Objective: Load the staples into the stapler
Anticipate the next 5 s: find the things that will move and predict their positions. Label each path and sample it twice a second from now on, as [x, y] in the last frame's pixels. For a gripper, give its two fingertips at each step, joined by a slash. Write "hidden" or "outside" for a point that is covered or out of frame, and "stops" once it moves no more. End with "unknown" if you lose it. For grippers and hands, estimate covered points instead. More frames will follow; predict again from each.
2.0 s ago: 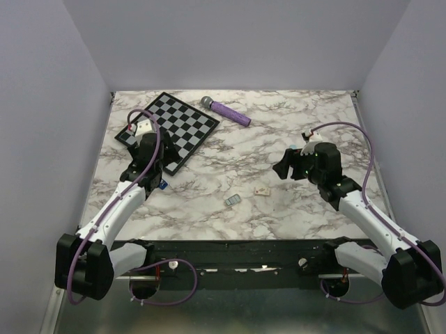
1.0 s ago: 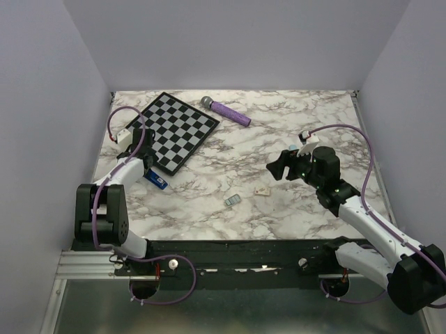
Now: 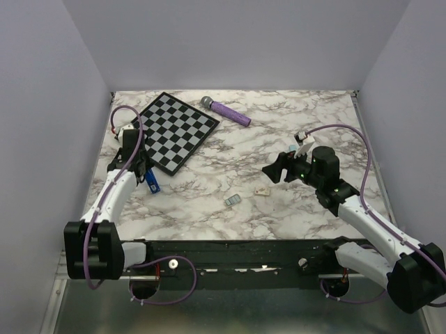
blue stapler: [149, 177] [185, 170] [223, 180] [232, 180] [235, 177] [239, 173] [245, 168] [244, 161] stops
robot's left gripper: [139, 165]/[146, 162] [184, 158]/[190, 161] [227, 169]/[230, 176] [235, 170]/[237, 178] [238, 168]/[241, 176] [244, 170]/[246, 178] [244, 168]/[247, 176] [202, 161]/[209, 165] [189, 166]/[191, 166] [172, 167]/[184, 166] [191, 154]/[210, 164]
robot's right gripper: [263, 169]/[278, 163] [256, 174]/[267, 164] [248, 175]/[257, 168] [249, 175]/[255, 164] [249, 171]/[251, 168] [250, 169]/[252, 168] [254, 166]/[254, 166] [277, 153]/[277, 153] stops

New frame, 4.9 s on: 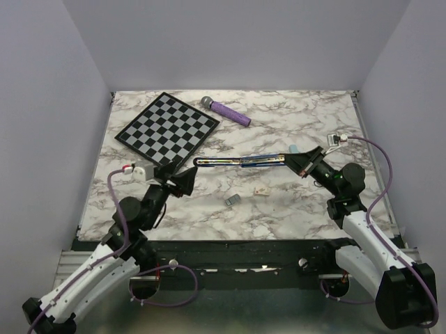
blue stapler: [242, 161] [247, 163] [247, 164] [247, 165] [247, 167] [248, 168] [249, 167] [243, 168] [234, 170] [224, 172] [222, 177]
robot's left gripper: [178, 161]/[197, 166] [233, 149]/[246, 170] [229, 155]/[242, 176] [230, 155]/[242, 176] [235, 147]/[244, 171] [245, 158]/[249, 176] [249, 167]/[249, 170] [246, 168]/[246, 170] [220, 171]/[220, 174] [225, 170]/[225, 173] [227, 172]/[227, 185]
robot's right gripper: [280, 155]/[280, 155] [280, 156]/[280, 156] [279, 157]/[279, 157] [279, 157]/[279, 157] [278, 158]/[278, 158] [277, 159]/[277, 159] [277, 159]/[277, 159] [276, 159]/[278, 161] [279, 159]/[285, 163] [278, 164]/[288, 166] [273, 169]/[284, 168]

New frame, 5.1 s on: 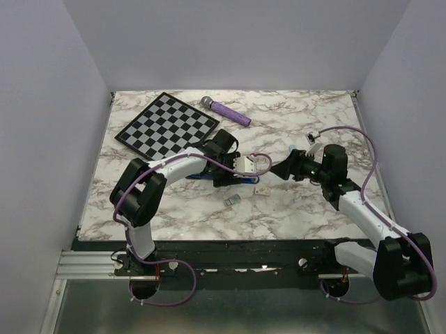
blue stapler: [222, 178] [222, 177] [222, 177] [227, 173] [233, 174] [240, 180] stops
small white staple box: [262, 191] [262, 191] [262, 191] [264, 195] [267, 197] stops
robot's left gripper: [227, 169]/[227, 186] [203, 118]/[220, 139] [149, 119]/[177, 120] [141, 120]/[170, 118] [141, 120]/[170, 118] [144, 121]/[172, 119] [143, 122]/[172, 120] [136, 122]/[166, 118] stops
robot's right gripper: [271, 168]/[282, 167] [246, 166]/[258, 160] [236, 177]/[247, 166] [241, 181]/[244, 177] [248, 192]/[251, 191] [248, 198]/[256, 193] [236, 191]/[245, 187] [229, 199]/[236, 195] stops

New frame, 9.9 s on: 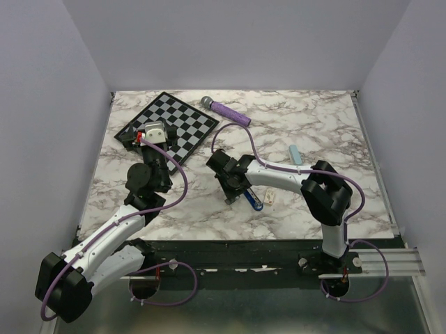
robot's right gripper: [230, 198]/[234, 196] [230, 198]/[234, 196] [232, 198]/[236, 196] [233, 198]/[236, 196] [234, 197]/[235, 196] [238, 185]/[240, 184] [249, 189]/[250, 188] [249, 183]/[250, 182] [248, 186]/[249, 185] stops

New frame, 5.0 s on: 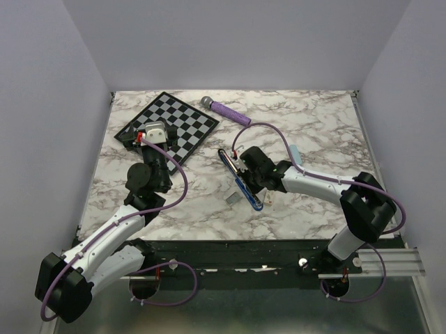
robot's right gripper: [249, 188]/[250, 187] [248, 188]/[249, 187] [248, 187]/[249, 187] [249, 187]/[250, 187] [250, 188]/[251, 187] [250, 188]/[252, 187] [249, 187]/[253, 184] [248, 183]/[252, 180] [247, 184]/[252, 181] [253, 189]/[257, 186] [257, 196]/[262, 193]

